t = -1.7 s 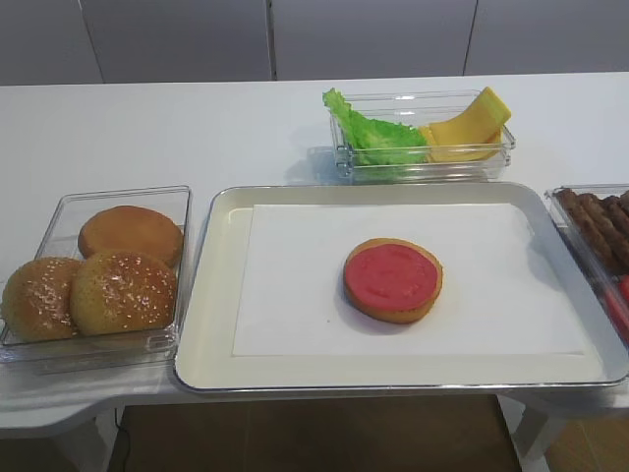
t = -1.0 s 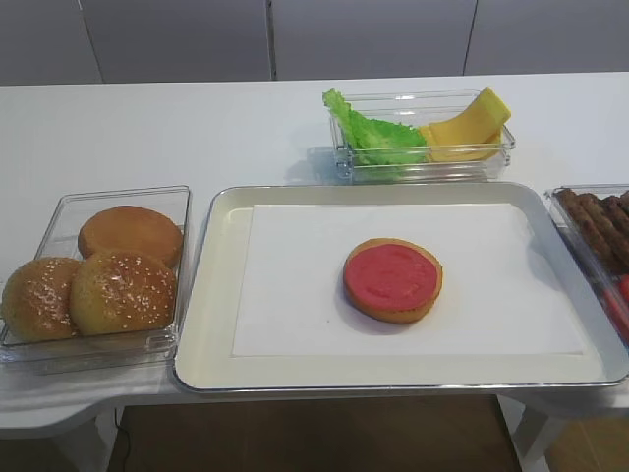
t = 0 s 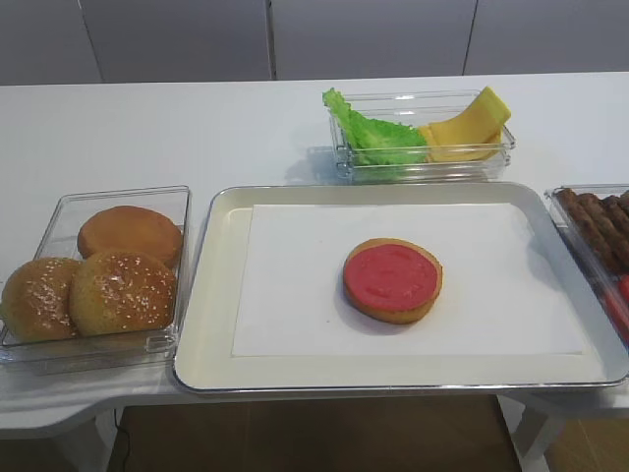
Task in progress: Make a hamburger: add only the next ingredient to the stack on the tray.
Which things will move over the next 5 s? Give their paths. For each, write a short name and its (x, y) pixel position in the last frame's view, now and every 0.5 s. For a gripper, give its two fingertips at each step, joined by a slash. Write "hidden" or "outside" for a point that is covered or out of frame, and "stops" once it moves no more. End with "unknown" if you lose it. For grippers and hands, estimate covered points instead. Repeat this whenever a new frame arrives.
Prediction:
robot's right gripper: outside outside outside (583, 153)/(617, 150) (570, 203)/(600, 194) (559, 214)/(588, 204) (556, 216)/(591, 204) (565, 210)/(590, 202) (574, 206)/(581, 204) (579, 202)/(581, 202) (552, 215)/(600, 199)

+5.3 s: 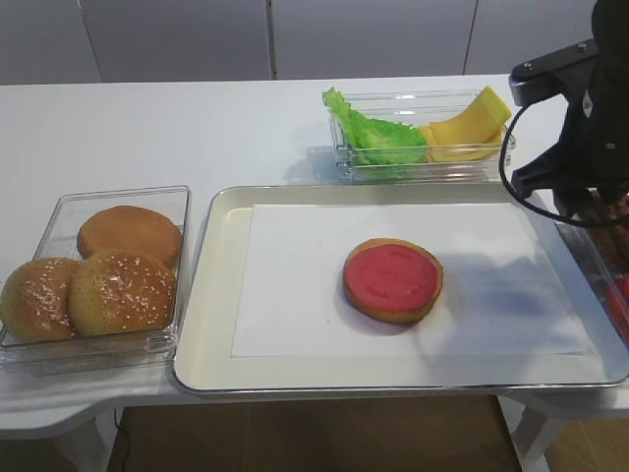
brown meat patty: (593, 231) (595, 233) (598, 235) (599, 233) (601, 227) (603, 203) (605, 161) (544, 157) (490, 179) (463, 202) (436, 224)
robot's right gripper: (559, 212)/(596, 199) (571, 211)/(591, 204) (579, 213)/(593, 209) (581, 213)/(594, 209) (586, 202)/(597, 199) (602, 171)/(614, 168) (627, 115)/outside (560, 107)/(573, 104) (432, 175)/(443, 170) (404, 207)/(413, 200) (404, 213)/(413, 206)

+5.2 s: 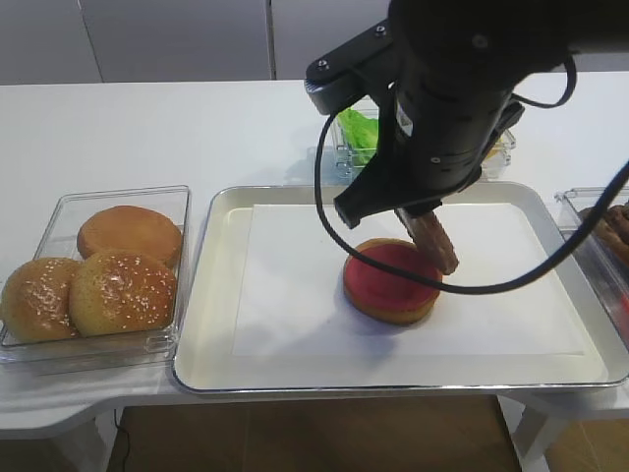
brown meat patty: (426, 233) (426, 237) (426, 241) (427, 246) (413, 259) (399, 270) stops
robot's right gripper: (403, 213)/(413, 207) (402, 215)/(412, 209) (400, 223)/(411, 216) (396, 229)/(416, 215) (389, 238)/(414, 222) (379, 246)/(422, 218) (391, 221)/(436, 199) (536, 168)/(586, 164) outside outside outside

